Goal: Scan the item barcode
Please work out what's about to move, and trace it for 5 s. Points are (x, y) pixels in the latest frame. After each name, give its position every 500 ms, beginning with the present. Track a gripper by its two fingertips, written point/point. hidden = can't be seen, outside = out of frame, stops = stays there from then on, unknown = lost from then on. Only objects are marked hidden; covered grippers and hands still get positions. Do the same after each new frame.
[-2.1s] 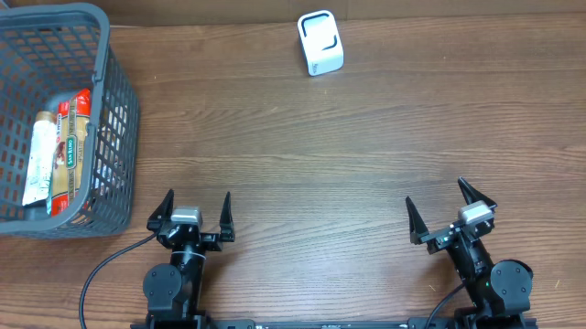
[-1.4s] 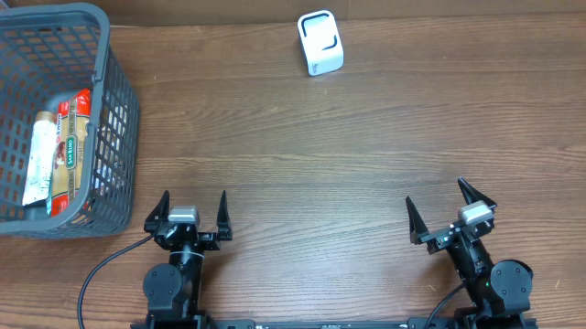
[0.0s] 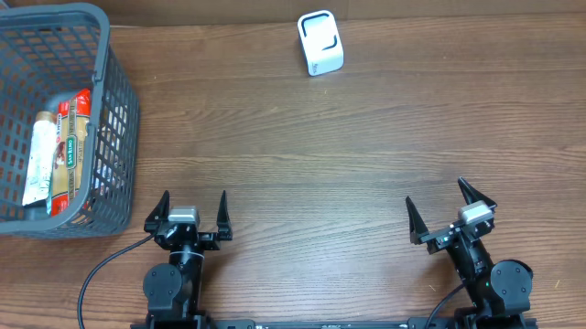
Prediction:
orange spaghetti packet: (70, 153) (70, 153) (70, 153) (70, 153) (70, 153) (70, 153) (70, 153) (70, 153) (70, 153) (70, 144) (82, 134)
left gripper: (167, 190)/(224, 190) (167, 190)/(224, 190) (167, 190)/(224, 190) (166, 190)/(224, 190) (144, 175)/(214, 172) (99, 123)/(160, 130) (71, 86)/(88, 114) (48, 108)/(60, 130) (62, 137)/(82, 143) (61, 136)/(78, 143) (73, 131)/(88, 138)

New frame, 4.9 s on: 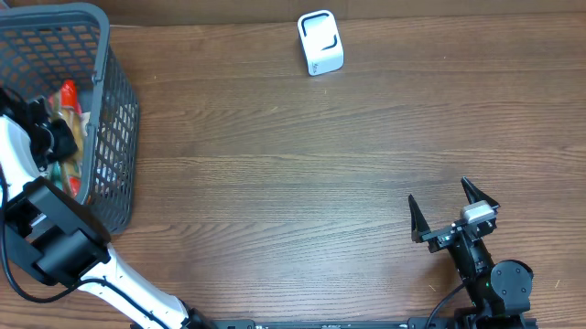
orange spaghetti packet: (70, 138) (132, 116) (194, 94) (242, 150) (252, 167) stops
beige and brown snack pouch: (94, 150) hidden hidden (94, 150) (94, 150) (94, 150) (94, 150) (94, 150) (94, 148) (93, 147) (98, 120)
left gripper: (60, 135)/(75, 143) (122, 116)/(138, 121) (184, 97)/(200, 99) (236, 134)/(252, 136) (186, 77)/(200, 99) (77, 68)/(92, 92) (53, 104)/(69, 120) (70, 137)/(86, 141) (73, 135)/(89, 139) (77, 135)/(87, 139) (83, 109)/(93, 113)

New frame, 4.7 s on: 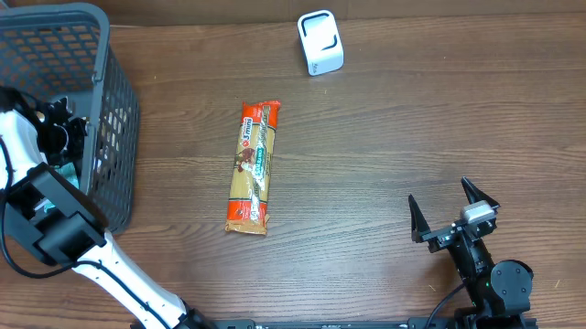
beige and brown snack pouch: (92, 142) (103, 101) (147, 86) (228, 130) (234, 156) (224, 156) stops
small teal packet: (61, 181) (61, 181) (61, 181) (61, 181) (61, 181) (61, 181) (61, 181) (61, 181) (62, 181) (71, 177) (79, 174)
left gripper: (77, 128)/(87, 132) (89, 93)/(99, 97) (138, 76)/(149, 80) (228, 113)/(239, 115) (241, 134)/(253, 136) (188, 95)/(206, 104) (49, 64)/(68, 88) (51, 105)/(70, 119) (55, 137)/(76, 136) (54, 143)/(74, 141) (58, 148)/(77, 145)

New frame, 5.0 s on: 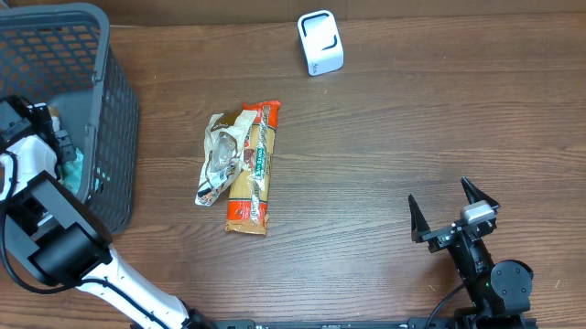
beige and brown snack pouch: (224, 156) (224, 156) (224, 156) (216, 157) (203, 159) stops
white tube with gold cap: (44, 154) (128, 141) (212, 128) (249, 136) (255, 157) stops
small teal packet: (79, 174) (86, 174) (92, 174) (95, 174) (95, 174) (95, 174) (95, 174) (94, 175) (87, 167) (83, 132) (144, 89)
left gripper: (53, 149)/(71, 146) (134, 136)/(150, 135) (215, 122)/(229, 124) (252, 123)/(267, 126) (259, 133)/(277, 136) (129, 64)/(146, 68) (45, 124)/(63, 138) (70, 164)/(86, 171) (72, 159)/(83, 165) (79, 130)/(91, 137) (143, 93)/(155, 97)

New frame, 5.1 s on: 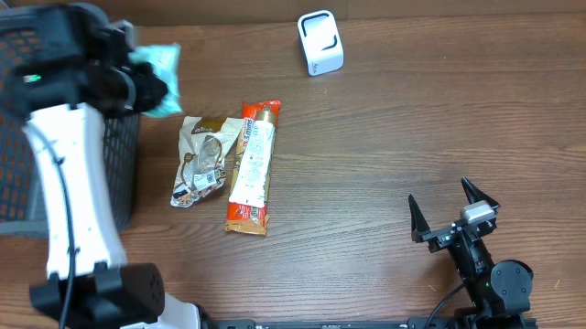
small teal packet: (157, 80) (233, 137) (231, 146) (229, 143) stops
left gripper: (156, 86)/(168, 90) (227, 139)/(238, 143) (233, 147)/(254, 149) (200, 102)/(228, 104) (187, 90)/(215, 91) stops
right gripper: (409, 195)/(462, 177) (409, 195)/(462, 177) (409, 195)/(462, 177) (409, 195)/(462, 177) (406, 196)/(458, 177) (395, 157)/(445, 130) (333, 135)/(367, 117) (272, 123)/(291, 116) (262, 128)/(286, 125) (244, 152)/(268, 148) (248, 161)/(266, 158)

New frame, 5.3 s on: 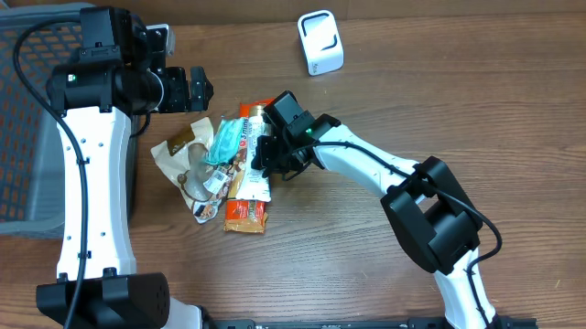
white tube with gold cap: (255, 154) (288, 158) (308, 157) (321, 154) (331, 135) (338, 91) (346, 46) (346, 27) (345, 24) (345, 35) (461, 64)
right gripper: (254, 161)/(265, 158) (283, 163)/(295, 160) (302, 161)/(315, 158) (315, 158)/(328, 155) (326, 139)/(339, 135) (332, 97)/(346, 91) (340, 53)/(352, 48) (341, 32)/(349, 25) (340, 28)/(348, 20) (338, 38)/(349, 30) (450, 69)/(463, 66)

